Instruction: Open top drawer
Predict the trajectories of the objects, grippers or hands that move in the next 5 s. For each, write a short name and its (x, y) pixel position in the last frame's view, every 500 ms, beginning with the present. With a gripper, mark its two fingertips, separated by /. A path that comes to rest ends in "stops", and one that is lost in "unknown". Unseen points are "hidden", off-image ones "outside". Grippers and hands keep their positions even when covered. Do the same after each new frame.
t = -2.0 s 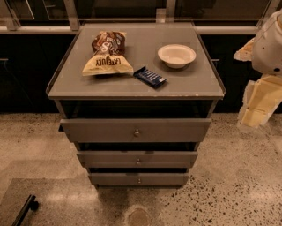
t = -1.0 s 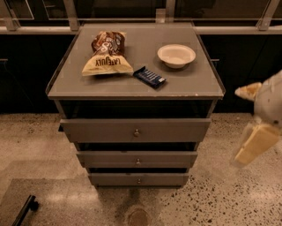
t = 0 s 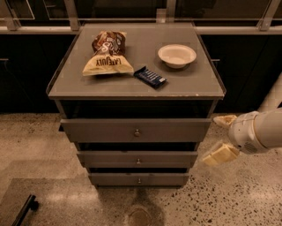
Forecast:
robot gripper with yellow fingers: (214, 119)/(204, 162) (207, 132)/(204, 147) (202, 136)/(201, 140) (197, 132)/(196, 136) (190, 126)/(190, 129) (186, 119)/(185, 122) (181, 111)/(181, 114) (177, 109)/(176, 111) (175, 109)/(175, 111) (175, 110)/(174, 112) (175, 111)/(174, 114)

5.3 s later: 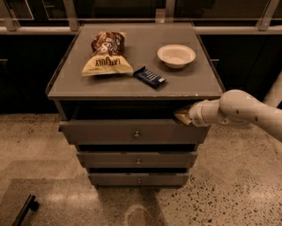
gray wooden drawer with knob: (135, 121) (135, 123) (135, 126) (135, 129) (135, 129) (135, 129) (135, 131) stops
robot gripper with yellow fingers: (175, 112)/(174, 114) (175, 113)/(174, 116) (178, 118)/(177, 120) (180, 122)/(180, 125) (180, 122)/(180, 126) (180, 124)/(180, 127) (181, 125)/(180, 128) (181, 129)/(181, 132) (177, 123)/(177, 126) (177, 125)/(177, 128) (176, 128)/(176, 131)

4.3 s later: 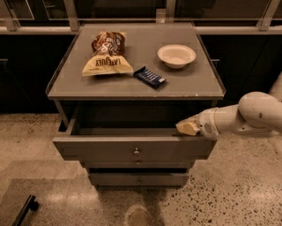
gray wooden drawer with knob: (135, 133) (135, 133) (135, 134) (135, 137) (135, 140) (135, 144) stops
robot gripper with yellow fingers: (177, 124)/(177, 128) (176, 127)/(176, 130) (177, 130)/(177, 133) (178, 133)/(178, 136) (178, 138)/(178, 141) (179, 141)/(179, 144) (182, 138)/(182, 142) (186, 136)/(186, 139) (185, 136)/(185, 139) (189, 133)/(182, 145) (204, 122)/(178, 159)

